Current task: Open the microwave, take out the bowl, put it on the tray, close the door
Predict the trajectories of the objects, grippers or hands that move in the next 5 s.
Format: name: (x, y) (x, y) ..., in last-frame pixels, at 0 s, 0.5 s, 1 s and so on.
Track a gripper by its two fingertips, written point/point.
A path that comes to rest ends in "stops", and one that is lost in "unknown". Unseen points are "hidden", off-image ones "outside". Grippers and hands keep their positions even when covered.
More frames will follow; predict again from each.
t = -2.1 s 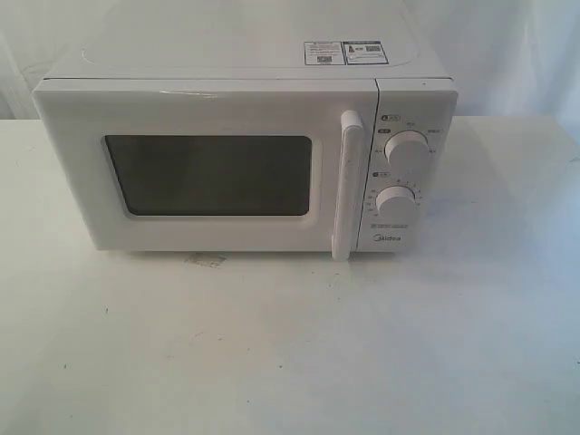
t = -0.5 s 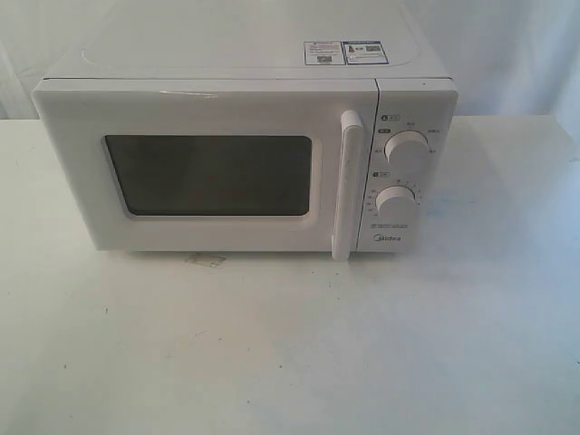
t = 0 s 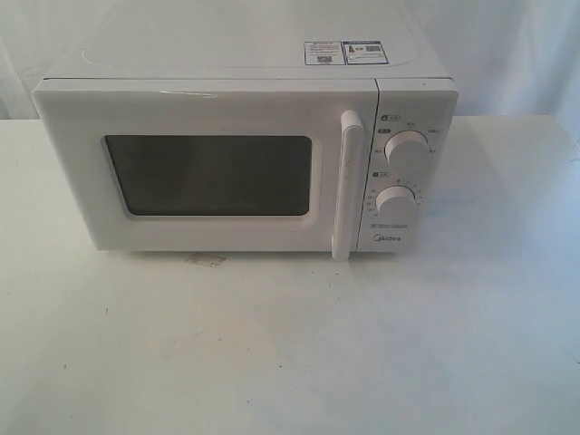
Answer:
robot's right gripper: outside outside outside outside outside (385, 217)/(385, 217) (370, 197)/(370, 197) (390, 149)/(390, 149) (373, 166)/(397, 138) (352, 169)/(377, 141) (319, 174)/(346, 149)

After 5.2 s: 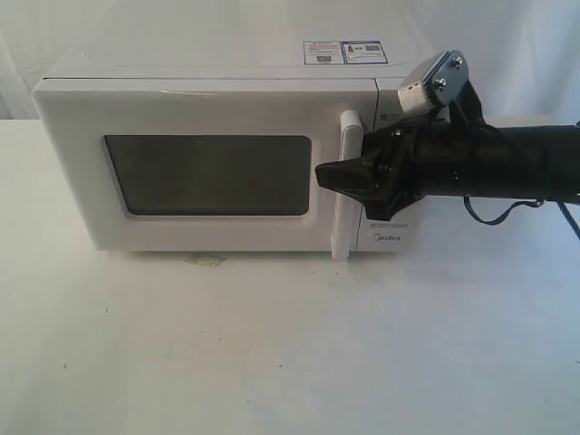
white microwave door: (212, 166) (212, 166) (211, 166) (210, 165) (209, 167) (208, 177) (207, 185) (205, 190) (196, 210) (136, 254) (67, 270)
robot's right gripper: (315, 177)/(340, 152) (315, 177)/(340, 153) (312, 188)/(337, 156) (330, 165)/(348, 151) (336, 165)/(350, 154) (338, 162)/(349, 153) (318, 204)/(321, 194) (310, 213)/(321, 193) (365, 311)/(377, 294) (332, 257)/(332, 257) (221, 214)/(221, 214)

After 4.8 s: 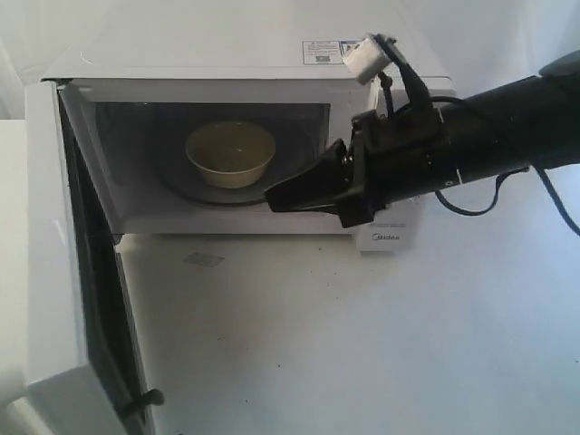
white microwave door: (76, 272) (53, 268) stops
robot's right gripper: (265, 197)/(265, 197) (189, 234)/(189, 233) (214, 173)/(214, 173) (203, 179)/(203, 179) (221, 194)/(221, 194) (207, 121)/(207, 121) (214, 186)/(214, 186) (287, 263)/(287, 263) (206, 235)/(206, 235) (180, 219)/(182, 189) (229, 238)/(234, 202)

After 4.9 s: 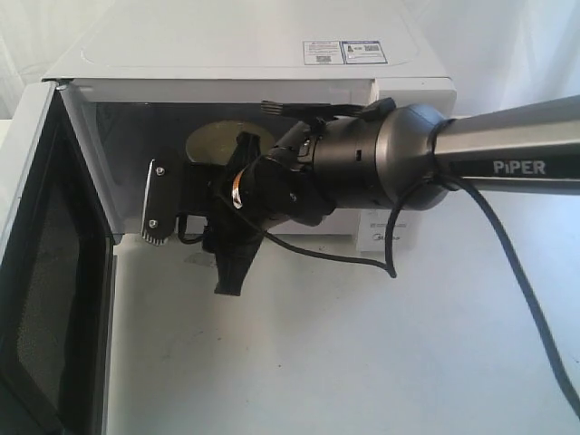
robot's right gripper: (211, 240)/(217, 204) (226, 230)/(225, 195) (242, 214)/(241, 180) (216, 208)/(217, 168) (208, 204)/(208, 165) (218, 192)/(219, 154) (215, 191)/(216, 153) (215, 201)/(215, 165) (210, 188)/(210, 152) (213, 194)/(214, 158) (211, 190)/(210, 154)

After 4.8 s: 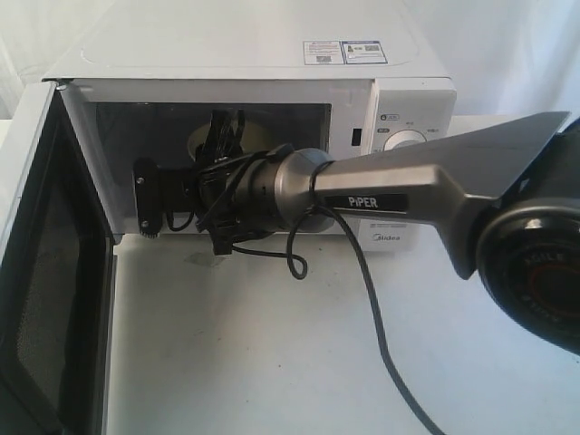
cream bowl: (230, 154) (230, 154) (232, 153) (225, 145) hidden hidden hidden hidden (465, 332) (477, 330) (489, 327)
robot's right gripper: (213, 193)/(212, 157) (217, 183)/(218, 148) (218, 191)/(219, 157) (218, 177)/(218, 174) (202, 190)/(202, 187) (199, 227)/(202, 224) (261, 307)/(264, 303) (422, 375)/(426, 371) (415, 362)/(419, 359) (426, 344)/(429, 341) (440, 359)/(444, 356)

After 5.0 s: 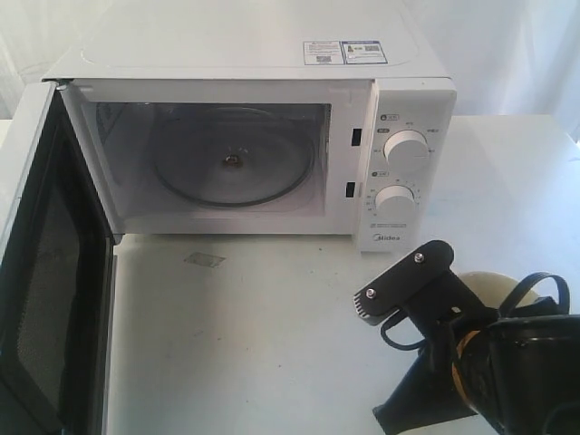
cream bowl: (489, 327) (482, 329) (474, 331) (478, 342) (471, 343) (475, 342) stops
robot's right gripper: (440, 359)/(444, 356) (413, 361)/(417, 358) (433, 366)/(436, 363) (444, 389)/(447, 386) (427, 393)/(447, 367) (430, 282)/(438, 277) outside outside outside outside outside

